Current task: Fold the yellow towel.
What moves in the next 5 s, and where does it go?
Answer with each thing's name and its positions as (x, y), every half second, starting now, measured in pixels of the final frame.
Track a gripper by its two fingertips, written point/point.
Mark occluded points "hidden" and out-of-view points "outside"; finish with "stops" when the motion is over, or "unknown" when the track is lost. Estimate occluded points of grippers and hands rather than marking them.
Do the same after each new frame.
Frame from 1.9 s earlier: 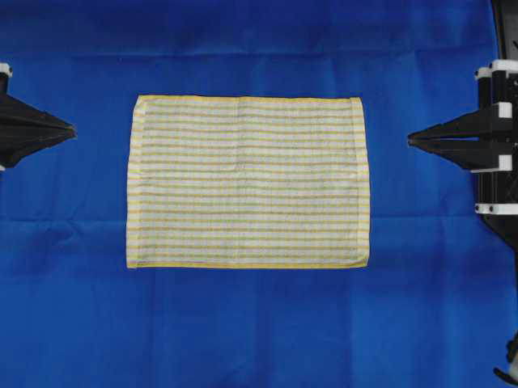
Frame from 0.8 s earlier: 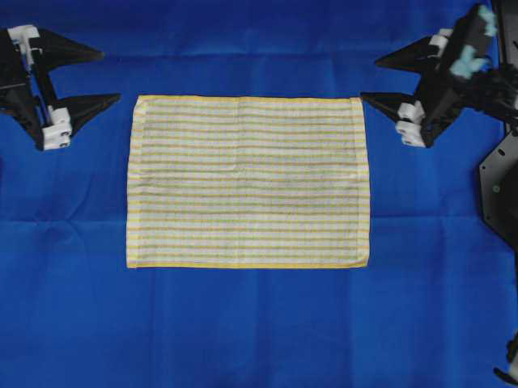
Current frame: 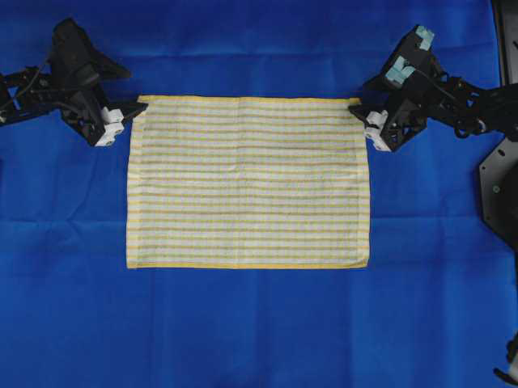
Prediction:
yellow striped towel: (248, 183) (248, 176) (247, 172) (247, 170) (246, 185) (246, 201) (246, 209) stops
robot's left gripper: (127, 73)/(146, 108) (135, 92)/(137, 96) (130, 88)/(133, 91) (130, 85)/(132, 89) (133, 135)/(135, 139) (129, 194)/(129, 199) (125, 224)/(124, 229) (131, 219)/(129, 237) (141, 166)/(143, 210) (145, 148)/(149, 190) (138, 152)/(144, 185)
robot's right gripper: (350, 109)/(372, 84) (355, 98)/(360, 91) (356, 93)/(363, 87) (358, 88)/(364, 82) (353, 133)/(358, 126) (353, 199)/(355, 191) (359, 233)/(360, 223) (357, 247)/(363, 213) (349, 209)/(362, 170) (352, 188)/(368, 152) (349, 191)/(364, 161)

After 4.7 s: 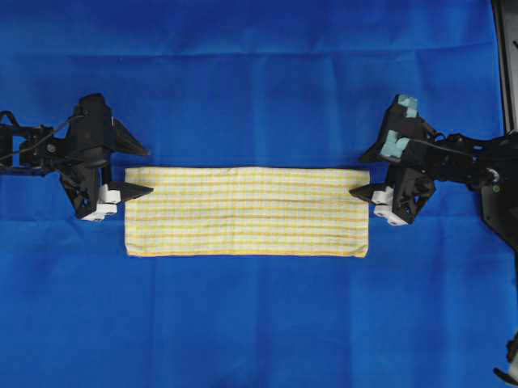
yellow striped towel: (247, 212) (246, 209) (244, 206) (245, 195) (249, 178) (258, 157) (261, 134) (271, 139) (284, 139) (309, 137) (284, 139)
robot's left gripper: (144, 151)/(149, 192) (140, 167)/(141, 176) (137, 169)/(138, 174) (136, 160)/(137, 165) (140, 177)/(140, 182) (161, 224)/(160, 230) (218, 239)/(217, 245) (285, 250)/(284, 256) (308, 246)/(307, 252) (329, 247)/(329, 253) (292, 242)/(292, 248)
robot's right gripper: (350, 194)/(367, 158) (354, 181)/(358, 172) (352, 176)/(354, 170) (359, 169)/(361, 163) (355, 151)/(357, 146) (334, 75)/(338, 70) (302, 25)/(306, 20) (269, 8)/(273, 3) (272, 7)/(276, 2) (298, 10)/(302, 5) (275, 16)/(279, 11)

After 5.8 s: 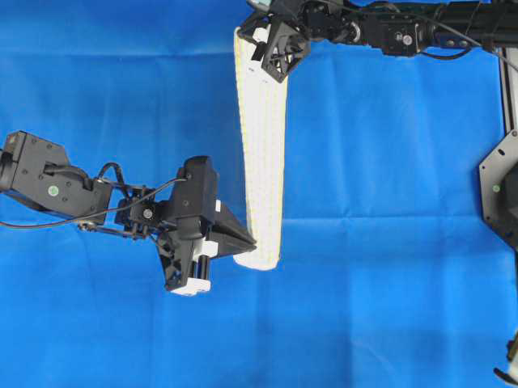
yellow striped towel: (263, 149) (247, 152) (238, 154) (238, 154) (238, 154) (238, 154) (238, 149) (239, 143) (238, 138) (238, 160) (238, 183)
robot's left gripper: (254, 243)/(254, 249) (250, 227)/(248, 269) (237, 160)/(239, 202) (216, 101)/(224, 147) (212, 59)/(226, 102) (200, 26)/(220, 63) (202, 27)/(218, 53) (209, 39)/(212, 43) (207, 28)/(209, 32) (208, 69)/(210, 74) (208, 173)/(208, 179)
robot's right gripper: (239, 29)/(242, 24) (221, 49)/(242, 13) (252, 52)/(271, 15) (293, 86)/(310, 45) (279, 68)/(302, 27) (269, 58)/(296, 24) (271, 49)/(289, 29) (276, 43)/(282, 37) (277, 33)/(283, 27) (278, 70)/(283, 62) (277, 173)/(280, 164)

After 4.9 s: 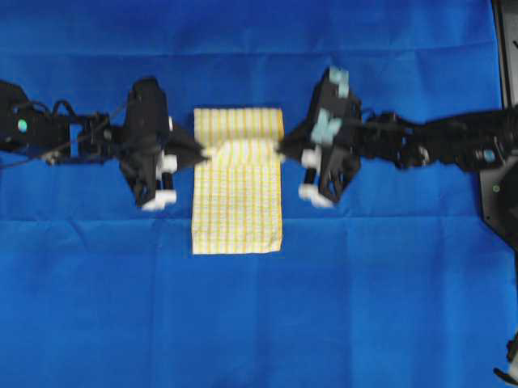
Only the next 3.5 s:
yellow striped towel: (238, 179) (237, 195) stops
robot's left gripper: (208, 159)/(208, 164) (205, 215)/(205, 220) (210, 219)/(209, 229) (203, 202)/(200, 243) (146, 182)/(139, 228) (89, 159)/(80, 206) (73, 159)/(64, 205) (72, 159)/(63, 205)
robot's right gripper: (277, 158)/(280, 149) (278, 211)/(280, 202) (273, 228)/(275, 218) (272, 246)/(278, 197) (346, 224)/(346, 171) (400, 205)/(396, 152) (409, 202)/(407, 150) (409, 201)/(407, 149)

